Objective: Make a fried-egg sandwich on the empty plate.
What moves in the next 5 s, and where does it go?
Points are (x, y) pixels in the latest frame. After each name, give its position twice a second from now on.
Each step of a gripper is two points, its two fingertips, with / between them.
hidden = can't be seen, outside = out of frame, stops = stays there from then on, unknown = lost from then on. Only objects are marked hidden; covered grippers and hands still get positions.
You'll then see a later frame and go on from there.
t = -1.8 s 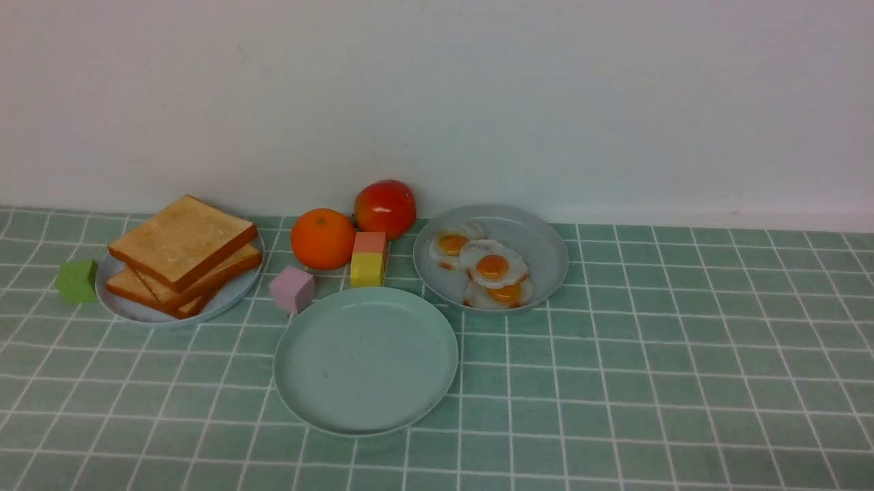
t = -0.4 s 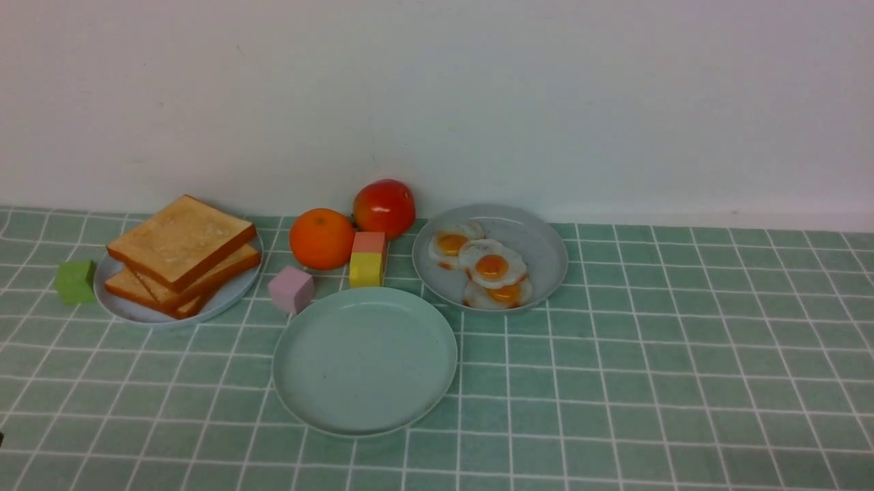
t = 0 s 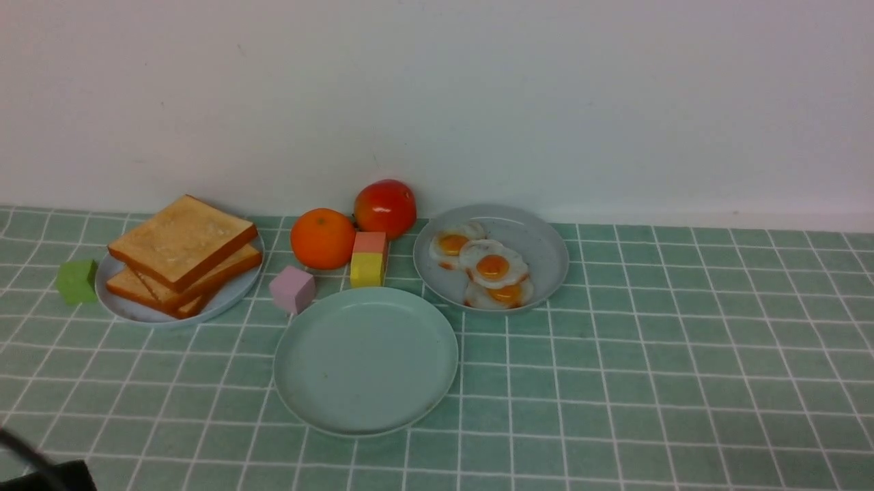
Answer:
toast slice: (183, 241) (183, 241) (183, 241) (180, 244) (168, 243) (251, 246) (326, 316) (371, 359) stops
robot's left gripper: (44, 490)/(75, 478) (145, 327)/(163, 326) (182, 234)/(187, 236) (179, 253)/(220, 271) (191, 255)/(198, 259) (269, 275)/(277, 279) (386, 357)/(392, 367) (350, 276)/(399, 316) (136, 344)/(136, 344) (96, 396)/(96, 396) (101, 423)/(101, 423)
robot's right gripper: outside outside outside outside outside outside outside (787, 340)/(827, 334) (587, 266)/(604, 265) (504, 251)/(537, 250) (485, 238)/(516, 237)

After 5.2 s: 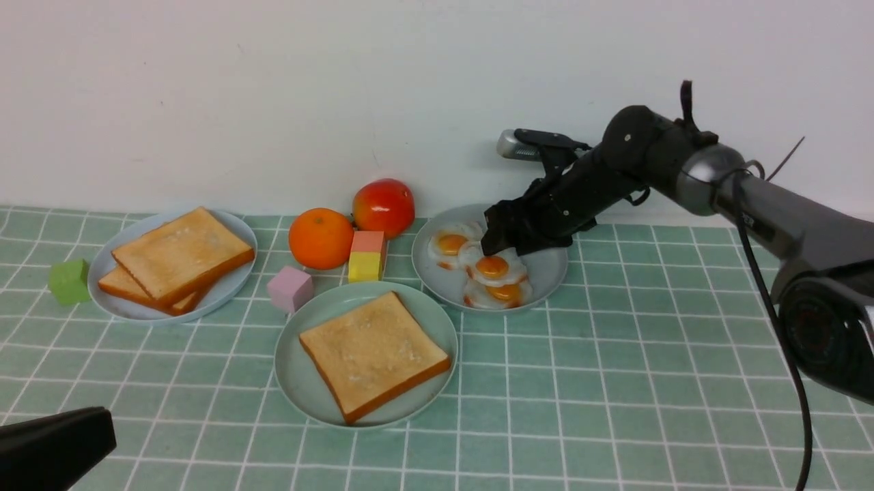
fried egg: (492, 266) (491, 275) (487, 281) (481, 285) (480, 286) (479, 286) (479, 286) (479, 289) (477, 235) (386, 307) (356, 353)
robot's left gripper: (103, 427)/(103, 427) (104, 428)/(104, 428) (104, 428)/(104, 428) (103, 428)/(104, 429) (103, 428)/(105, 429) (101, 427)/(105, 428) (94, 419)/(99, 421) (93, 418)/(100, 420) (84, 413)/(91, 415) (80, 424)/(80, 424) (78, 430)/(78, 430)
robot's right gripper: (486, 248)/(516, 248) (492, 258)/(511, 258) (497, 265)/(497, 265) (497, 247)/(501, 245) (473, 259)/(494, 248) (472, 263)/(484, 257) (472, 259)/(492, 250) (477, 271)/(486, 267) (507, 194)/(509, 193) (378, 313)/(381, 312) (366, 321)/(390, 316)

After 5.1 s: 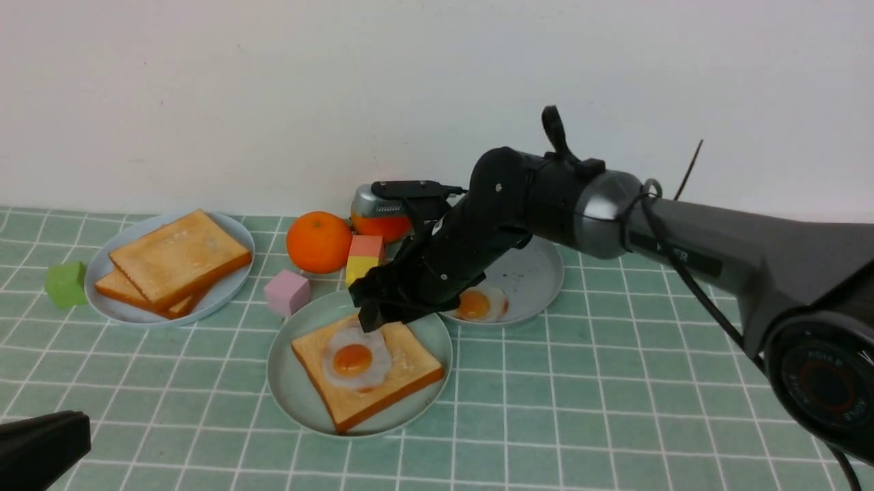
toast slice: (182, 256) (182, 256) (182, 256) (182, 256) (181, 257) (179, 259) (200, 269) (313, 312) (366, 351) stops
robot's left gripper: (78, 430)/(78, 430) (124, 485)/(124, 485) (228, 370)/(228, 370) (167, 244)/(169, 245) (178, 254)/(211, 278) (195, 270)/(206, 278) (204, 259)/(212, 265) (303, 269)/(312, 277) (384, 353)/(391, 363) (371, 354)/(389, 382) (363, 305)/(373, 311)
robot's right gripper: (363, 323)/(397, 315) (485, 222)/(496, 217) (665, 253)/(669, 251) outside outside outside outside outside outside outside outside

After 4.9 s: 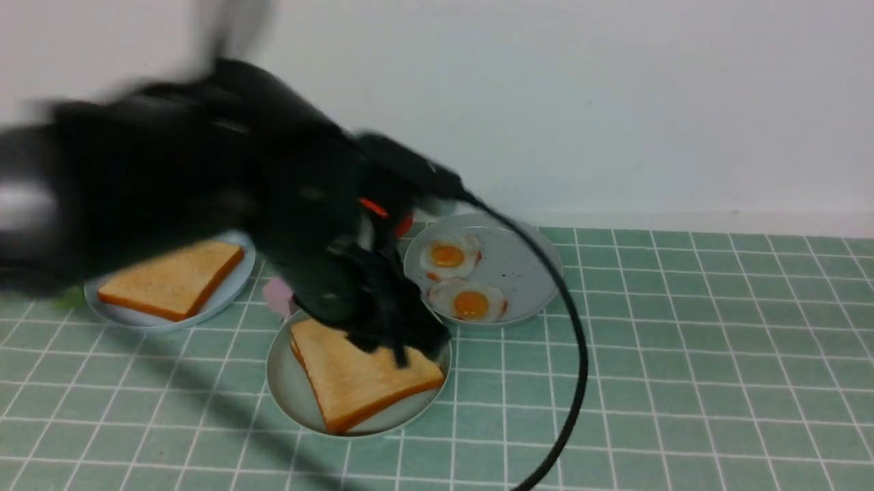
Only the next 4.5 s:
robot's left gripper: (364, 316)/(394, 338) (200, 389)/(200, 389) (110, 466)/(110, 466) (126, 485)/(126, 485) (128, 487)/(128, 487) outside (130, 490)/outside outside outside outside

